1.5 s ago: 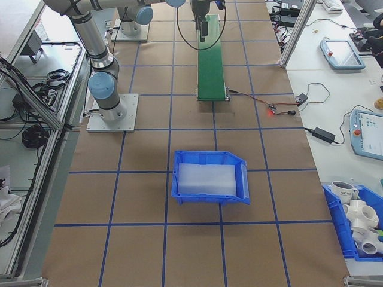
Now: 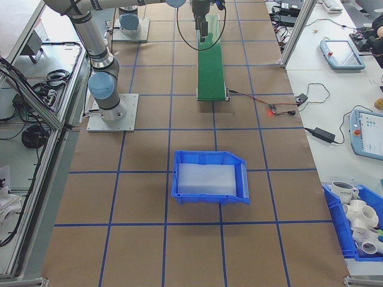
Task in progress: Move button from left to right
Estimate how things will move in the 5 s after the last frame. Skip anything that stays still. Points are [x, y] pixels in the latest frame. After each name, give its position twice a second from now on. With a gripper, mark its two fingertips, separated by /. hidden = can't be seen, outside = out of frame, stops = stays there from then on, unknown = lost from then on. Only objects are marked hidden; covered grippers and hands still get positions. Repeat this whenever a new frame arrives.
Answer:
left gripper: [203, 42]/[198, 30] [202, 42]/[198, 30] [202, 42]/[197, 30] [202, 42]/[197, 30] [202, 42]/[197, 31] [204, 46]/[200, 35] [206, 53]/[203, 42] [209, 62]/[207, 51] [212, 71]/[210, 60] stops

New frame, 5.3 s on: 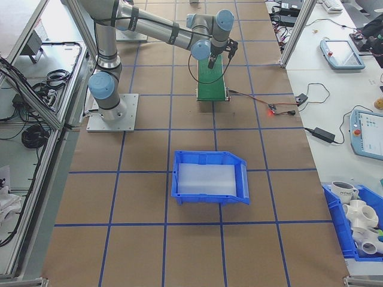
small push button: hidden hidden [212, 80] [216, 76] [218, 91] [217, 123] [217, 155] [218, 165] [219, 170] stops
left gripper: [210, 68]/[212, 61] [211, 74]/[212, 69] [212, 80]/[213, 76] [217, 79]/[216, 74] [219, 95]/[218, 90] [218, 127]/[217, 122] [218, 159]/[216, 154] [219, 168]/[217, 163] [220, 173]/[218, 168] [220, 145]/[214, 137] [220, 110]/[210, 100]

